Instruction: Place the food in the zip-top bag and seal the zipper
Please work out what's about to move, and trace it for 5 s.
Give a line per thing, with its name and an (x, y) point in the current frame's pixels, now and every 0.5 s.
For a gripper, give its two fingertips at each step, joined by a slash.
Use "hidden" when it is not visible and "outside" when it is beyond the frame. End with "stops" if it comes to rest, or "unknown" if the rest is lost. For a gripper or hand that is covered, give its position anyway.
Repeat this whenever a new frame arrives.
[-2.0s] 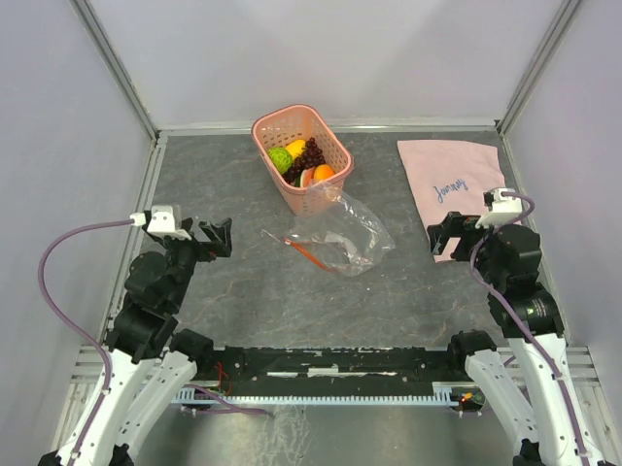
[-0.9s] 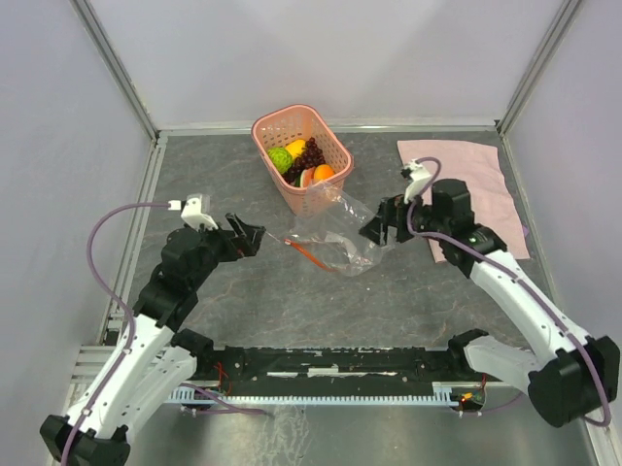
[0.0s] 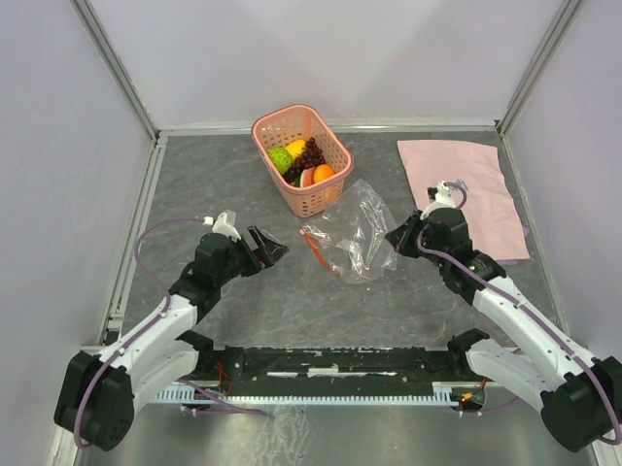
clear zip-top bag with orange zipper: (353, 234) (353, 231) (354, 227) (361, 235) (375, 239) (379, 241) (379, 241) (379, 241) (379, 240) (370, 238) (354, 243)
robot's left gripper: (267, 257)/(286, 248) (276, 253)/(292, 244) (276, 250)/(290, 240) (274, 255)/(289, 245) (280, 257)/(297, 246) (293, 249)/(309, 240) (282, 251)/(298, 240) (274, 261)/(292, 250) (281, 265)/(299, 256) (294, 257)/(311, 249) (307, 251)/(323, 245)
robot's right gripper: (386, 235)/(386, 235) (370, 221)/(370, 221) (365, 217)/(365, 218) (397, 247)/(411, 251) (410, 251)/(430, 253) (394, 245)/(420, 244) (342, 254)/(367, 239) (335, 249)/(355, 232) (350, 238)/(354, 235) (349, 234)/(349, 234) (337, 243)/(337, 243)

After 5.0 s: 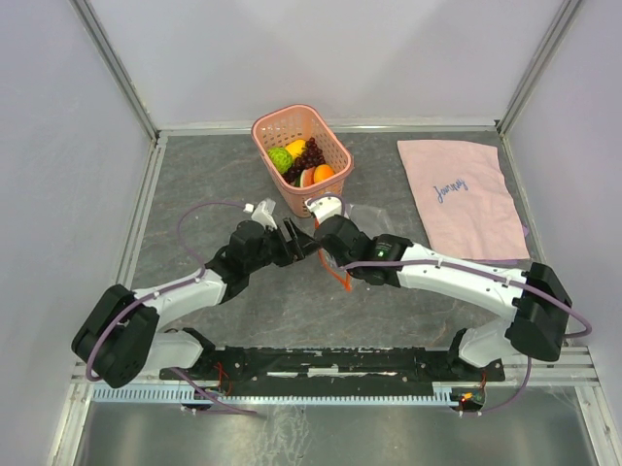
clear zip-top bag with orange zipper: (355, 243) (350, 242) (345, 242) (341, 242) (343, 240) (338, 237) (340, 237) (341, 237) (343, 236) (347, 234) (359, 227)
robot's left gripper: (306, 250)/(322, 244) (317, 248)/(320, 247) (317, 244)/(317, 244) (315, 249)/(322, 248) (318, 246)/(318, 246) (315, 241)/(315, 241) (311, 245)/(311, 245) (305, 248)/(305, 248) (311, 247)/(311, 247) (311, 246)/(312, 246) (293, 215)/(313, 213)
robot's right gripper: (339, 242)/(339, 242) (336, 241)/(337, 241) (347, 240)/(350, 239) (346, 241)/(346, 241) (350, 238)/(350, 238) (339, 240)/(353, 231) (347, 228)/(353, 225) (370, 215)/(372, 214) (359, 226)/(372, 220) (370, 226)/(370, 226) (387, 217)/(387, 217)

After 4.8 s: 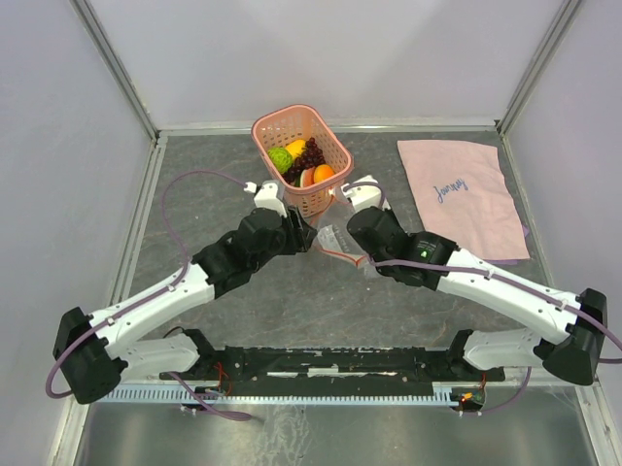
clear zip-top bag with orange zipper: (350, 231) (376, 220) (384, 218) (387, 219) (385, 221) (382, 223) (379, 224) (377, 225) (376, 226) stops
pink plastic basket: (302, 160) (302, 160) (302, 160) (299, 161) (288, 173) (274, 189) (263, 200) stops
bumpy green fruit: (279, 159) (279, 159) (279, 159) hidden hidden hidden (251, 192) hidden hidden hidden hidden
dark red grape bunch: (305, 160) (305, 160) (305, 160) (304, 160) (295, 174) (283, 192) (274, 205) stops
yellow mango: (294, 149) (294, 149) (294, 149) (294, 149) (289, 162) (284, 178) (280, 189) stops
orange fruit: (324, 174) (324, 174) (324, 174) (322, 175) (308, 191) (289, 212) (276, 228) stops
watermelon slice: (307, 179) (307, 179) hidden (305, 181) (291, 194) (272, 212) (259, 225) stops
robot's left gripper: (298, 231)/(314, 230) (297, 203)/(320, 203) (296, 190)/(320, 189) (297, 172)/(321, 168) (269, 198)/(295, 195) (232, 217)/(260, 214) (242, 196)/(268, 192) (240, 192)/(265, 185) (243, 188)/(267, 182) stops
robot's right gripper: (381, 221)/(381, 221) (399, 210)/(399, 210) (401, 210)/(401, 210) (407, 211)/(407, 211) (407, 213)/(407, 213) (405, 215)/(405, 215) (398, 215)/(398, 215) (397, 219)/(397, 219) (392, 220)/(392, 220) stops

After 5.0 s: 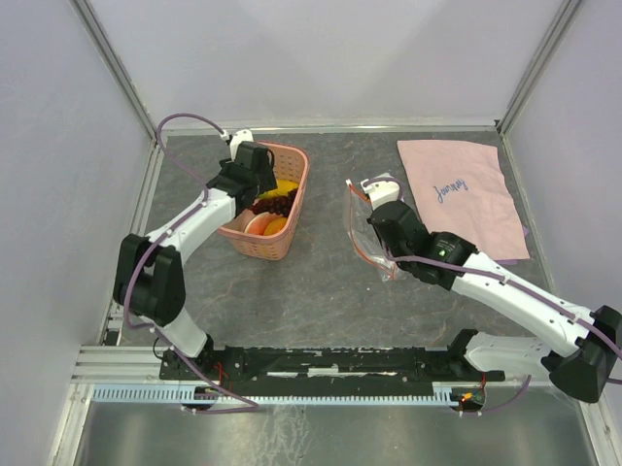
clear zip-top bag with orange zipper: (373, 228) (367, 228) (355, 227) (355, 228) (355, 228) (353, 225) (352, 225) (354, 220) (356, 215) (345, 220) (331, 229)
bumpy green fruit: hidden (258, 191) (293, 196) (315, 198) (327, 203) (321, 216) (314, 220) (314, 218) (314, 216) (298, 220) (293, 231)
robot's left gripper: (243, 186)/(267, 179) (247, 193)/(270, 186) (281, 196)/(301, 197) (303, 198)/(319, 205) (319, 197)/(335, 205) (311, 223)/(329, 227) (302, 217)/(318, 222) (311, 213)/(326, 215) (302, 217)/(319, 217) (292, 221)/(309, 218) (277, 233)/(294, 227)
robot's right gripper: (388, 223)/(388, 223) (379, 220)/(379, 220) (370, 217)/(370, 217) (366, 218)/(366, 218) (369, 220)/(369, 220) (363, 215)/(363, 215) (364, 215)/(364, 215) (364, 214)/(364, 214) (366, 208)/(366, 208) (366, 209)/(366, 209) (343, 222)/(343, 222)

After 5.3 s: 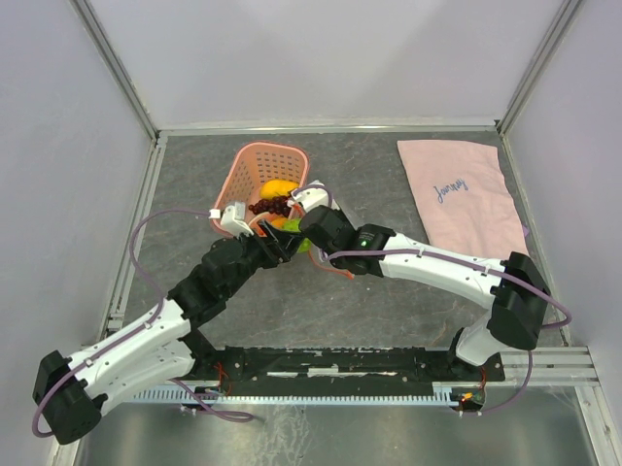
clear zip-top bag with orange zipper: (328, 233) (324, 234) (325, 234) (330, 235) (333, 236) (334, 236) (334, 236) (338, 238) (343, 241) stops
bumpy green fruit: (297, 235) (299, 233) (305, 232) (309, 227) (317, 230) (328, 238) (338, 246) (339, 248) (339, 249) (341, 249) (344, 247)
robot's left gripper: (285, 238)/(302, 234) (289, 234)/(304, 230) (294, 239)/(310, 234) (300, 231)/(318, 227) (297, 227)/(319, 224) (288, 225)/(312, 222) (297, 236)/(311, 235) (318, 220)/(318, 220) (320, 225)/(320, 225) stops
robot's right gripper: (336, 226)/(336, 226) (331, 229)/(331, 229) (331, 226)/(331, 226) (332, 227)/(332, 227) (336, 226)/(336, 226) (339, 224)/(339, 224) (343, 223)/(343, 223) (353, 227)/(364, 222) (353, 224)/(369, 215) (350, 222)/(367, 212) (370, 213)/(370, 213)

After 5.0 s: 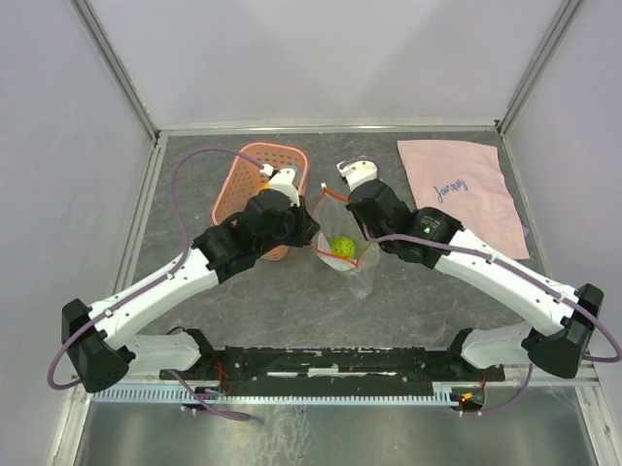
clear zip-top bag with orange zipper: (345, 241) (358, 235) (374, 227) (377, 223) (375, 227) (374, 229) (373, 229) (373, 229) (373, 229) (369, 233) (363, 233)
bumpy green fruit: (342, 249) (356, 240) (369, 234) (371, 230) (370, 235) (368, 238) (366, 239) (366, 239) (366, 239) (364, 242) (359, 243)
dark red grape bunch: hidden hidden hidden (274, 205) (274, 205) (274, 205) (274, 205) (276, 201) (277, 193) (271, 182) (283, 183)
robot's left gripper: (318, 226)/(318, 226) (317, 222)/(320, 222) (303, 209)/(328, 213) (251, 188)/(278, 183) (245, 198)/(271, 196) (260, 197)/(284, 197) (268, 207)/(290, 207) (277, 210)/(277, 210) (268, 198)/(269, 198) (259, 188)/(259, 188) (272, 184)/(272, 184)
robot's right gripper: (369, 213)/(369, 213) (383, 203)/(383, 203) (386, 200)/(386, 200) (390, 196)/(390, 196) (388, 203)/(388, 203) (384, 205)/(384, 205) (382, 207)/(382, 207) (381, 207)/(381, 207) (381, 208)/(381, 208) (375, 209)/(375, 209) (365, 209)/(365, 209)

